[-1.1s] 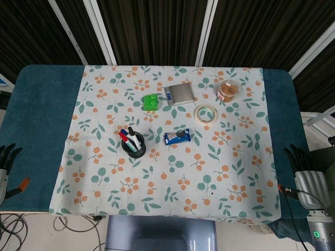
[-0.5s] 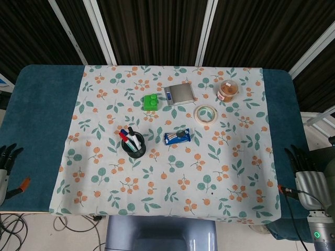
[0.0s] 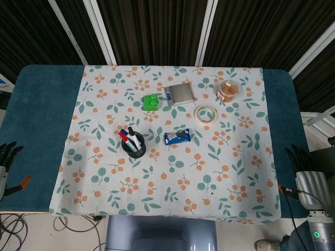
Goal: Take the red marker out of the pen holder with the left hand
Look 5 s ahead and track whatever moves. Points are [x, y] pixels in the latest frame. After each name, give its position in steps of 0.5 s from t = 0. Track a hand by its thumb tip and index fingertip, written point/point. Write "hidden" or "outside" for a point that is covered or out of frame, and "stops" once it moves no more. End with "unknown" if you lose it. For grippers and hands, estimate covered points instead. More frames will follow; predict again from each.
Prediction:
red-capped marker: [129, 142] [129, 142] [129, 142] [129, 142] [129, 142] [129, 142] [129, 142] [129, 143] [128, 144] [126, 144] [120, 141]
left robot hand: [30, 176]/[24, 147] [49, 168]/[49, 141] [87, 152]/[93, 133] [106, 144]/[110, 134] [113, 140]/[116, 133] [115, 138]/[118, 131] [122, 140]/[123, 131] [122, 139]/[123, 132] [121, 140]/[122, 134] [120, 139]/[122, 135] [112, 137]/[115, 133]

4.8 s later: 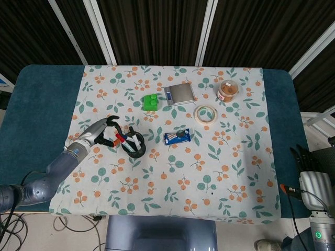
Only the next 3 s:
red-capped marker: [126, 144] [110, 138] [98, 147] [102, 154] [109, 152] [113, 147] [114, 146]
left robot hand: [120, 139]/[123, 136] [100, 133]/[103, 129] [90, 142]/[92, 138] [97, 148]/[98, 145] [108, 148]/[110, 139] [109, 139]/[111, 116] [75, 145]/[75, 115]

